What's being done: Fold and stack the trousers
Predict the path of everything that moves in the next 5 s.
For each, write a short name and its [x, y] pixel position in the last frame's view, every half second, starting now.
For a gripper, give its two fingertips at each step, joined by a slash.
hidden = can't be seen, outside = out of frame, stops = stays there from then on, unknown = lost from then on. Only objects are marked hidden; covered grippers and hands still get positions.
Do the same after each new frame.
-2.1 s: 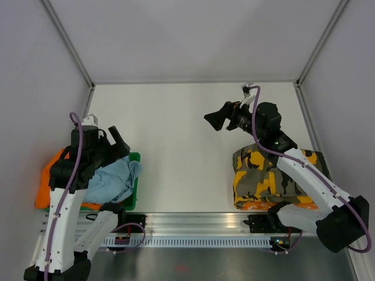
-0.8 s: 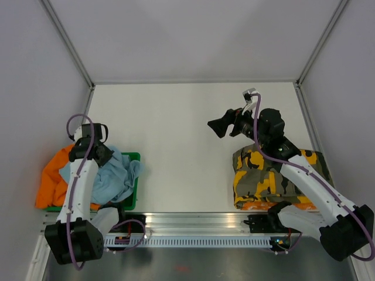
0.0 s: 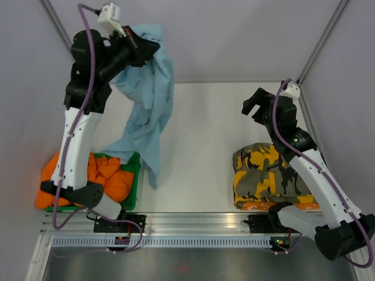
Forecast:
light blue trousers: [144, 107] [212, 124] [199, 150] [195, 155] [193, 156] [193, 156] [188, 150] [184, 133] [190, 130] [199, 147] [203, 153]
robot's left gripper: [157, 43]/[157, 43] [198, 86]/[198, 86] [179, 141]/[179, 141] [179, 123]/[191, 123] [141, 131]/[155, 122] [152, 146]/[163, 136] [156, 138]/[156, 138] [149, 51]/[149, 51] [221, 121]/[240, 133] [165, 111]/[184, 109] [181, 117]/[196, 117]
robot's right gripper: [245, 102]/[263, 110] [272, 104]/[291, 115] [240, 111]/[257, 116] [243, 105]/[261, 110] [224, 109]/[241, 111] [220, 116]/[237, 117] [219, 117]/[236, 118] [235, 112]/[254, 117] [294, 102]/[312, 116] [239, 110]/[256, 114] [237, 115]/[256, 119]

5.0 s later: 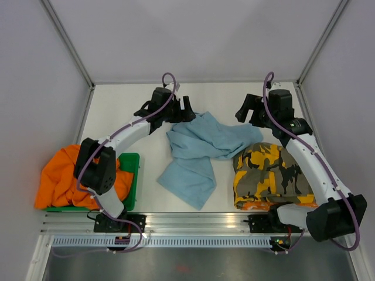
light blue trousers: [203, 153] [201, 147] [191, 134] [182, 136] [197, 143] [204, 146] [204, 146] [204, 146] [211, 140] [221, 136] [225, 135]
robot's left gripper: [181, 117]/[195, 116] [194, 116]/[194, 116] [149, 26]/[149, 26] [240, 85]/[240, 85] [252, 122]/[267, 133] [146, 114]/[163, 106] [129, 136]/[145, 126] [132, 138]/[148, 128] [156, 132]/[172, 129] [161, 136]/[177, 132] [165, 139]/[182, 138]
robot's right gripper: [236, 115]/[254, 119] [246, 115]/[265, 120] [250, 114]/[269, 122] [292, 102]/[308, 116] [299, 90]/[316, 103] [227, 99]/[244, 100] [191, 137]/[205, 133] [201, 135]/[202, 134] [244, 91]/[244, 91] [278, 91]/[278, 91] [282, 84]/[282, 84]

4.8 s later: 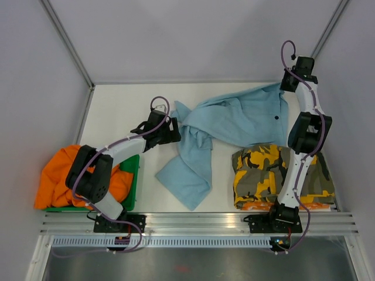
light blue trousers: [225, 135] [226, 135] [226, 135] [226, 135] [226, 135] [226, 134] [225, 132] [215, 130] stops
robot's left gripper: [164, 139]/[180, 136] [170, 141]/[186, 141] [187, 114]/[187, 114] [175, 110]/[192, 111] [171, 108]/[186, 102] [177, 111]/[177, 111] [157, 91]/[157, 91] [130, 103]/[146, 96] [123, 120]/[139, 114] [119, 129]/[131, 121] [127, 125]/[127, 125]
robot's right gripper: [282, 88]/[282, 88] [277, 78]/[291, 82] [264, 73]/[281, 77] [260, 91]/[275, 97] [256, 103]/[271, 109] [255, 110]/[270, 116] [246, 120]/[261, 126] [245, 124]/[260, 130] [244, 125]/[259, 131] [241, 126]/[256, 132] [241, 125]/[256, 131]

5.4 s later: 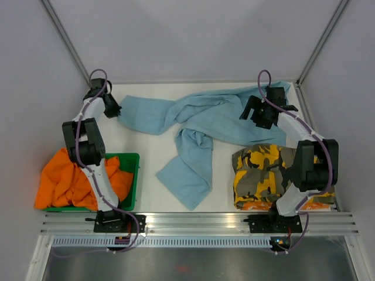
light blue trousers: [214, 129] [203, 129] [197, 131] [197, 131] [197, 131] [200, 130] [209, 125] [216, 119] stops
robot's left gripper: [119, 115]/[119, 115] [77, 88]/[77, 88] [88, 104]/[88, 104] [91, 102]/[91, 102] [92, 101]/[92, 101] [92, 101]/[92, 101] [106, 92]/[106, 92] [106, 81]/[106, 81] [115, 76]/[115, 76] [101, 97]/[114, 86] [144, 129]/[161, 123]
robot's right gripper: [240, 118]/[255, 125] [246, 101]/[262, 107] [246, 101]/[261, 106] [230, 118]/[246, 116] [245, 124]/[255, 119] [254, 115]/[254, 115] [296, 71]/[296, 71] [291, 83]/[291, 83] [283, 69]/[299, 70] [262, 81]/[278, 85] [260, 102]/[277, 107]

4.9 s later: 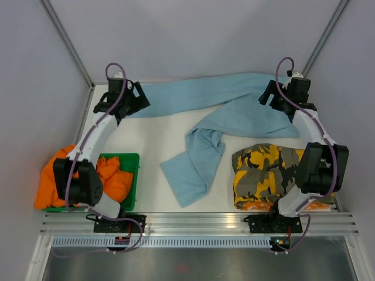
light blue trousers: [214, 118] [214, 118] [215, 118] [214, 117] [207, 112] [201, 110] [195, 112] [192, 114] [191, 115] [191, 120] [191, 121]
robot's left gripper: [130, 111]/[147, 102] [155, 173]/[171, 166] [159, 179]/[172, 173] [173, 167]/[173, 167] [136, 123]/[136, 123] [107, 113]/[107, 113] [95, 122]/[95, 122] [92, 119]/[92, 119] [94, 128]/[94, 128] [90, 129]/[90, 129] [79, 114]/[94, 103]
robot's right gripper: [260, 99]/[276, 104] [258, 111]/[274, 116] [257, 112]/[273, 118] [259, 113]/[275, 119] [257, 114]/[273, 120] [255, 116]/[270, 124] [260, 115]/[275, 121] [261, 122]/[273, 127] [269, 131]/[270, 131] [271, 141]/[271, 141] [275, 95]/[293, 103]

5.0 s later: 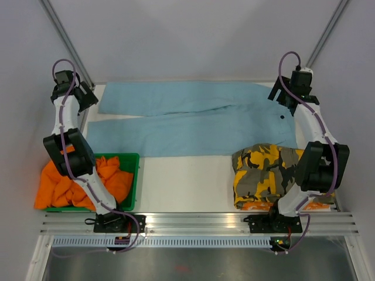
light blue trousers: [191, 121] [191, 121] [191, 121] [190, 120] [190, 120] [189, 119] [189, 117] [192, 108] [192, 97] stops
robot's left gripper: [80, 114]/[95, 104] [92, 135]/[104, 120] [97, 140]/[108, 124] [104, 150]/[113, 134] [103, 150]/[112, 136] [105, 147]/[105, 146] [103, 133]/[103, 133] [99, 112]/[99, 112] [100, 89]/[100, 89] [106, 85]/[106, 85] [105, 89]/[105, 89]
robot's right gripper: [273, 97]/[290, 104] [293, 133]/[305, 148] [287, 133]/[295, 145] [289, 135]/[289, 135] [289, 121]/[289, 121] [288, 123]/[288, 123] [289, 116]/[289, 116] [291, 105]/[291, 105] [289, 78]/[289, 78] [280, 75]/[280, 75] [278, 81]/[278, 81]

